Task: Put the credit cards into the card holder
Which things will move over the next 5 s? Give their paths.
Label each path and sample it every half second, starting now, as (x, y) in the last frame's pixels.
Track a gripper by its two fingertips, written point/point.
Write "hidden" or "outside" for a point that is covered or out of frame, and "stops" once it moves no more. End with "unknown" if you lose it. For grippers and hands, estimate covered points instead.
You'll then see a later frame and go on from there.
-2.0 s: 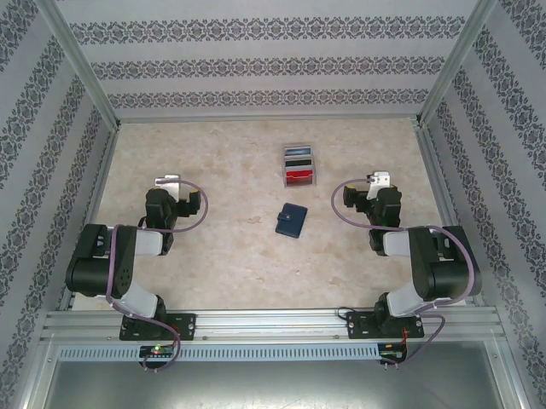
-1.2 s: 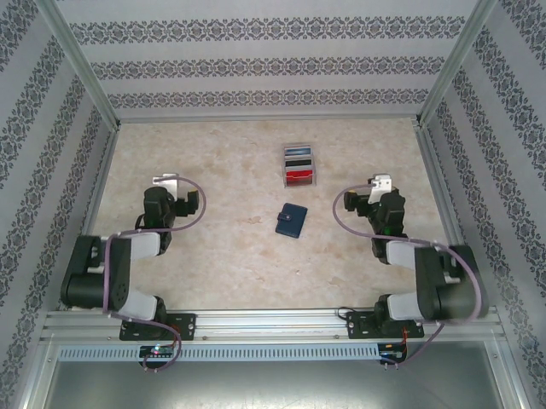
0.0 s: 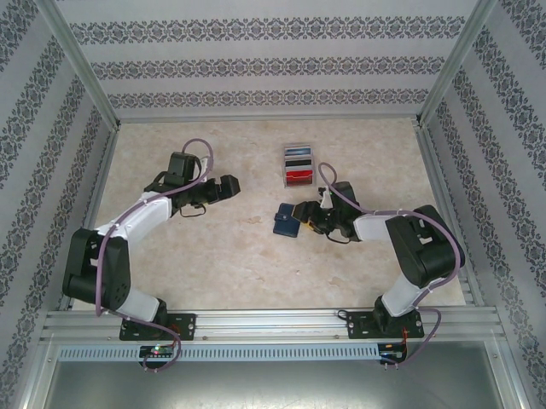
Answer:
navy blue card holder wallet: (288, 220) (280, 221) (280, 221) (276, 219) (273, 218) (273, 223) (275, 233) (276, 234) (279, 209) (287, 202) (285, 206)
robot's left gripper: (216, 196)/(239, 189) (233, 212)/(252, 206) (241, 210)/(256, 205) (263, 223)/(268, 221) (268, 222)/(271, 221) (254, 199)/(266, 200) (268, 218)/(276, 227) (275, 222)/(275, 223) (274, 198)/(274, 198) (281, 192)/(282, 192) (282, 197)/(282, 197)
robot's right gripper: (293, 214)/(301, 221) (292, 221)/(294, 222) (292, 210)/(298, 212) (281, 221)/(289, 224) (277, 221)/(278, 221) (282, 224)/(283, 223) (284, 233)/(285, 232) (286, 228)/(291, 218) (295, 209)/(303, 215) (294, 196)/(298, 209) (290, 205)/(293, 213)

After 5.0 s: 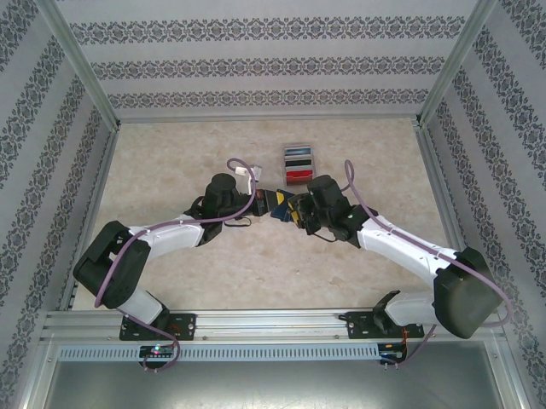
navy blue card holder wallet: (285, 206) (284, 206) (282, 208) (288, 228) (301, 228) (298, 228) (305, 232) (307, 232) (309, 232) (310, 235) (299, 232)
robot's left gripper: (282, 197)/(282, 197) (281, 198)/(281, 198) (274, 200)/(274, 200) (260, 214)/(276, 213) (269, 225)/(285, 227) (276, 229)/(284, 227) (278, 227)/(288, 225) (287, 232)/(288, 231) (287, 229)/(296, 228) (283, 225)/(293, 222) (282, 225)/(291, 222)
robot's right gripper: (290, 205)/(293, 213) (286, 211)/(287, 215) (292, 221)/(292, 221) (301, 218)/(301, 219) (306, 211)/(306, 211) (308, 214)/(308, 214) (337, 231)/(337, 231) (338, 236)/(338, 236) (338, 235)/(338, 235) (333, 229)/(334, 229) (313, 219)/(313, 219)

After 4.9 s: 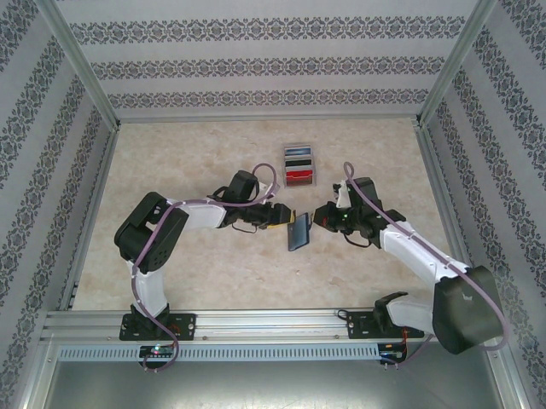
robot's left gripper: (284, 223)/(293, 220) (277, 227)/(291, 223) (274, 227)/(293, 221) (261, 222)/(283, 218) (277, 234)/(286, 232) (289, 226)/(289, 226) (286, 226)/(287, 226) (285, 224)/(286, 224) (285, 226)/(286, 226) stops
robot's right gripper: (313, 218)/(314, 218) (312, 215)/(312, 215) (309, 214)/(310, 214) (326, 221)/(327, 221) (331, 228)/(331, 228) (331, 229)/(331, 229) (343, 212)/(351, 216) (301, 217)/(311, 219) (296, 226)/(310, 229) (290, 226)/(304, 231) (296, 230)/(306, 234)

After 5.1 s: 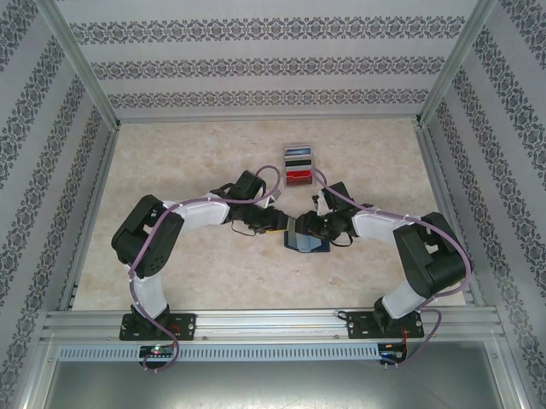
navy blue card holder wallet: (306, 235) (302, 236) (297, 233) (282, 231) (272, 234) (262, 234) stops
clear plastic card rack: (299, 164) (299, 164) (299, 164) (299, 164) (299, 164) (299, 164) (299, 164) (301, 164) (310, 169) (322, 176) (322, 176)
robot's left gripper: (281, 230)/(288, 228) (279, 232)/(286, 231) (276, 230)/(277, 230) (262, 227)/(262, 227) (256, 231)/(256, 231) (242, 227)/(242, 227) stops
robot's right gripper: (296, 230)/(306, 233) (298, 230)/(305, 233) (317, 224)/(330, 226) (309, 201)/(323, 202) (299, 166)/(314, 168) (275, 165)/(284, 163) (278, 166)/(284, 165) (281, 165)/(288, 163) (289, 168)/(296, 166) (323, 174)/(331, 173) (302, 144)/(320, 144)

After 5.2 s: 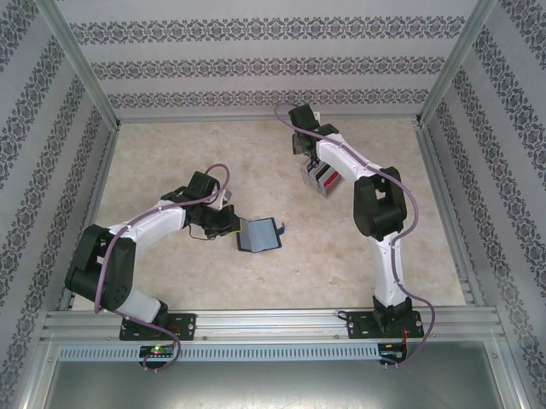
navy blue card holder wallet: (258, 234) (259, 237) (268, 237) (276, 237) stops
clear plastic card rack: (322, 176) (328, 181) (341, 191) (342, 190) (344, 190) (346, 189) (349, 188) hidden (349, 188) stops
pale pink credit card: hidden hidden hidden hidden hidden (325, 185) (323, 186) hidden (286, 237) (284, 237) (281, 238)
robot's left gripper: (240, 230)/(241, 229) (240, 233)/(240, 233) (249, 234)/(249, 233) (256, 231)/(257, 231) (257, 231)/(257, 231) (259, 234)/(259, 233) (252, 234)/(263, 232) (247, 229)/(262, 226) (251, 233)/(254, 233) (252, 237)/(252, 237) (252, 239)/(252, 238)
robot's right gripper: (304, 145)/(322, 144) (316, 163)/(333, 160) (328, 181)/(347, 179) (322, 191)/(338, 188) (332, 188)/(348, 185) (336, 185)/(344, 183) (338, 184)/(339, 184) (329, 184)/(329, 184) (300, 229)/(300, 229) (298, 237)/(298, 237) (296, 241)/(296, 241)

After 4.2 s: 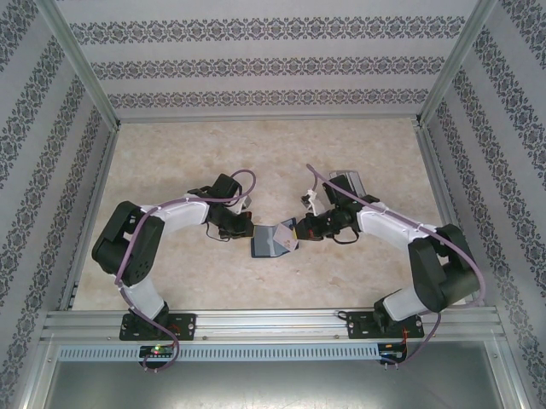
pale pink credit card: (286, 237) (283, 237) (280, 238) (276, 239) (276, 239) (276, 240) (277, 241) (278, 242) (276, 243) (273, 244) (271, 245)
robot's right gripper: (294, 236)/(294, 236) (297, 240)/(297, 240) (292, 239)/(292, 239) (285, 239)/(288, 240) (288, 236)/(289, 236) (290, 244)/(290, 244) (282, 245)/(282, 245) (283, 231)/(290, 233) (280, 238)/(286, 239) (275, 244)/(279, 244) (279, 234)/(291, 234)

